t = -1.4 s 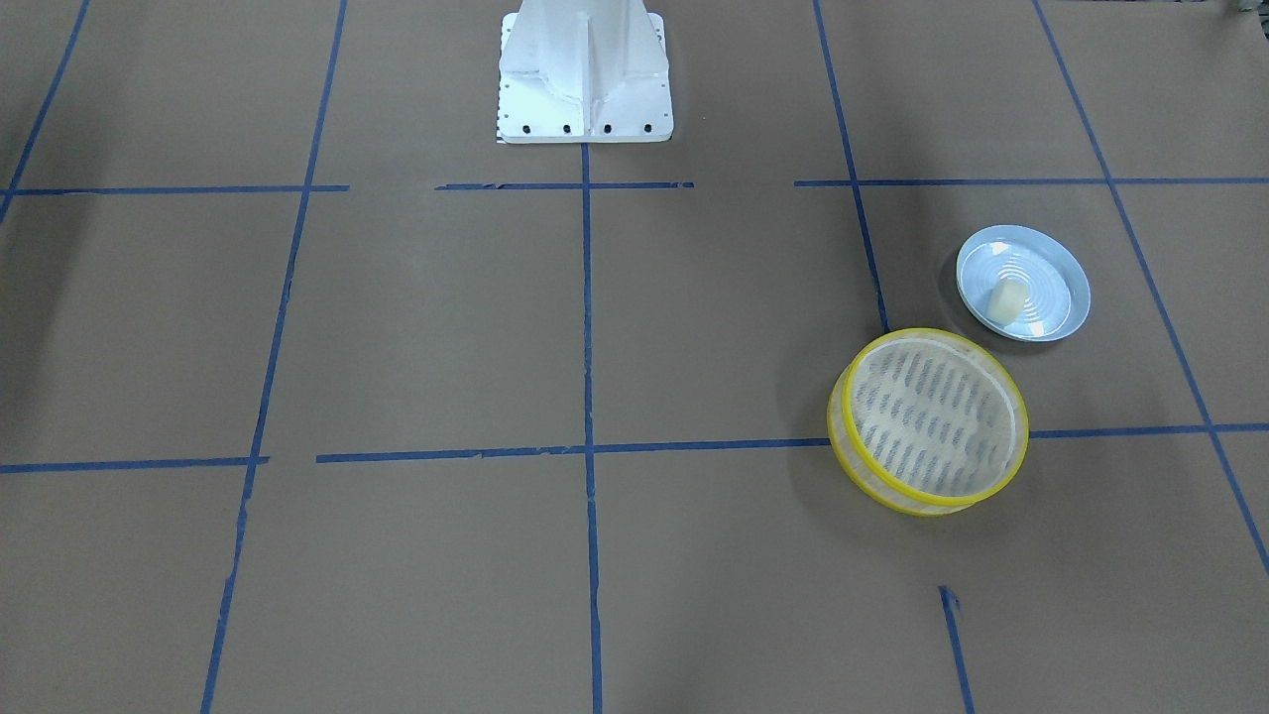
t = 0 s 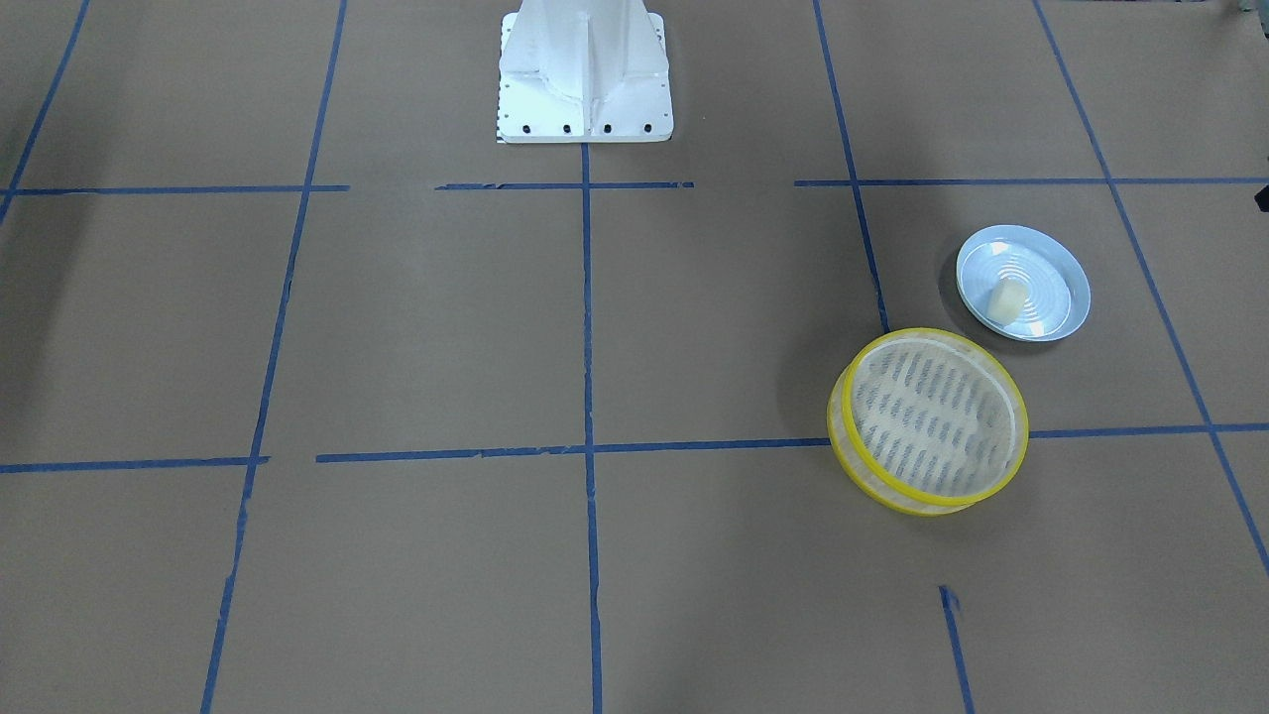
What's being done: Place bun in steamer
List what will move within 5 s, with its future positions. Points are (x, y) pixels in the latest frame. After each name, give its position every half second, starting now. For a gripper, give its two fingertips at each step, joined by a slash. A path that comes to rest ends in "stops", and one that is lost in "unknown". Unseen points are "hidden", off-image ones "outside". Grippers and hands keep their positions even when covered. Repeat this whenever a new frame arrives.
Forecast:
white bun: (1007, 301) (1007, 301) (1007, 301) (1007, 301) (1007, 301) (1007, 301) (1007, 301) (1007, 303) (1006, 304) (1016, 300) (1042, 288)
robot's left gripper: outside/(1223, 204) (1244, 223)/(1155, 217) (1141, 255)/(1063, 249) (1104, 288)/(1033, 282) (1069, 296)/(1004, 289) (1053, 297)/(989, 289) (1044, 301)/(983, 294) (1037, 303)/(986, 296) (1020, 303)/(996, 300) (1014, 302)/(998, 299) (1035, 266)/(1019, 262)

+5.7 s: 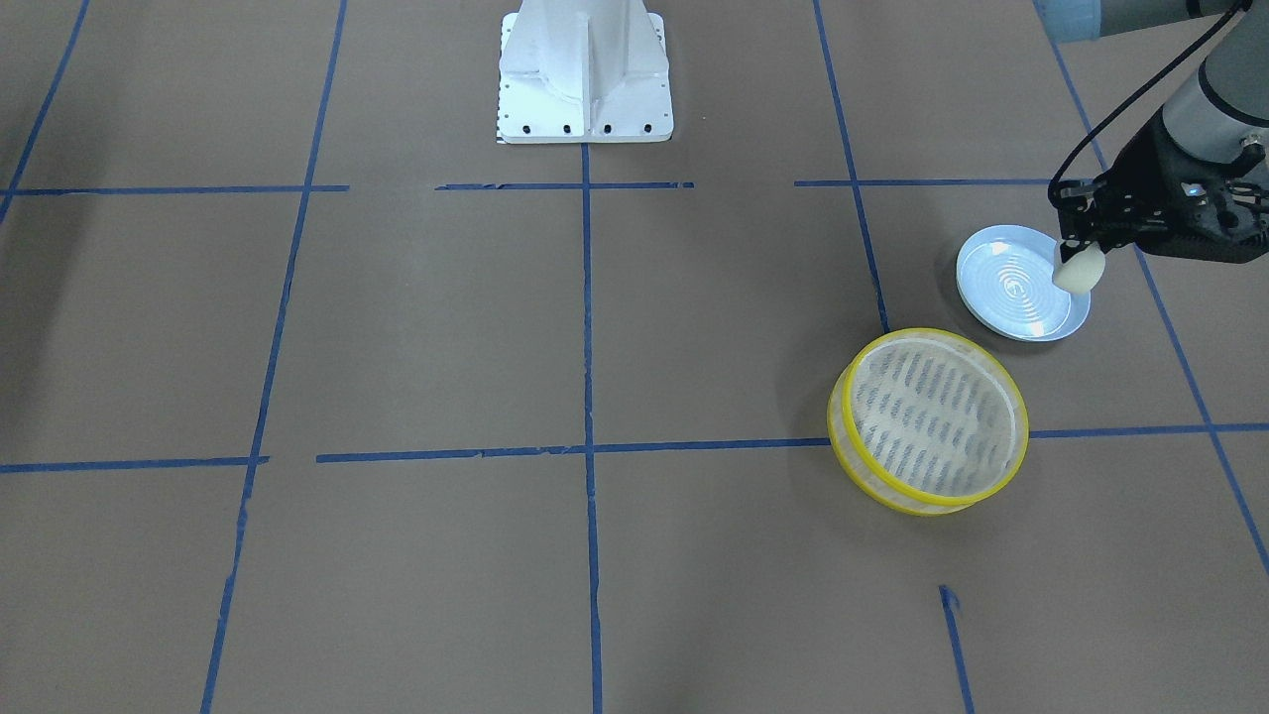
white bun: (1079, 270) (978, 357) (953, 381) (940, 395) (928, 409) stops
robot's left gripper: (1085, 260)/(1066, 259) (973, 358)/(956, 355) (940, 407)/(925, 405) (943, 409)/(926, 406) (965, 410)/(906, 399) (1006, 398)/(927, 380) (1249, 368)/(1150, 347) outside outside outside outside

